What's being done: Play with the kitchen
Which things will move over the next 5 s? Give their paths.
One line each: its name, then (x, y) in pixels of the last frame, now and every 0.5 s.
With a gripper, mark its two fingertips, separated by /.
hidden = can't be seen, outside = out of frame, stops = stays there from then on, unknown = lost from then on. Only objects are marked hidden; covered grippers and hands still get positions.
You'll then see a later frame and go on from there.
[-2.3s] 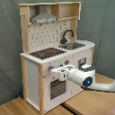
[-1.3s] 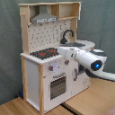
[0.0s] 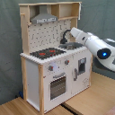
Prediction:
gripper: (76, 29)/(85, 33) (82, 24)/(90, 30) (88, 19)/(95, 26) (94, 14)/(100, 23) (100, 11)/(104, 21) (103, 9)/(107, 20) (106, 7)/(107, 19) (105, 8)/(105, 19) (103, 8)/(102, 19) (101, 6)/(99, 18) (100, 7)/(97, 18)

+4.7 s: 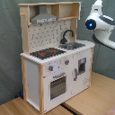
white toy microwave door: (79, 11) (79, 11) (79, 11) (79, 11) (79, 11) (79, 11) (77, 11) (74, 11) (72, 11) (71, 11) (70, 11)
gripper: (100, 6)/(98, 17) (99, 7)/(97, 18) (98, 13)/(98, 13) (95, 13)/(95, 13) (91, 13)/(91, 13) (86, 13)/(86, 13) (80, 12)/(80, 12) (75, 12)/(75, 12) (71, 12)/(71, 12) (67, 11)/(67, 11) (66, 8)/(66, 9)

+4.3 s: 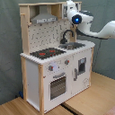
gripper: (68, 11)/(68, 11) (66, 9)/(66, 9) (66, 3)/(67, 13) (67, 2)/(68, 12) (68, 1)/(70, 11) (69, 4)/(71, 14) (68, 11)/(70, 21) (69, 17)/(71, 27) (70, 22)/(71, 32) (71, 27)/(71, 36) (71, 32)/(71, 40)

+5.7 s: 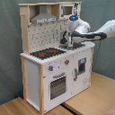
small silver pot: (70, 47) (70, 47) (70, 47) (70, 47) (70, 47) (70, 47) (70, 47) (70, 45) (69, 43) (68, 40) (65, 38)
gripper: (70, 38)/(70, 45) (70, 42)/(70, 48) (71, 45)/(71, 50) (70, 46)/(71, 51) (69, 47)/(70, 52) (69, 49)/(69, 51) (66, 48)/(66, 48) (68, 49)/(68, 49) (70, 48)/(70, 48) (69, 44)/(69, 44) (65, 41)/(65, 41)

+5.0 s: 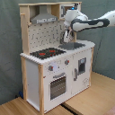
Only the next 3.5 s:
small silver pot: (65, 38) (60, 39) (55, 40) (52, 40) (49, 41) (46, 42) (42, 45) (40, 47)
gripper: (65, 41)/(65, 41) (60, 41)/(60, 41) (56, 42)/(56, 42) (53, 43)/(53, 43) (50, 43)/(50, 43) (47, 44)/(47, 44) (45, 49)/(45, 49) (42, 51)/(42, 51)

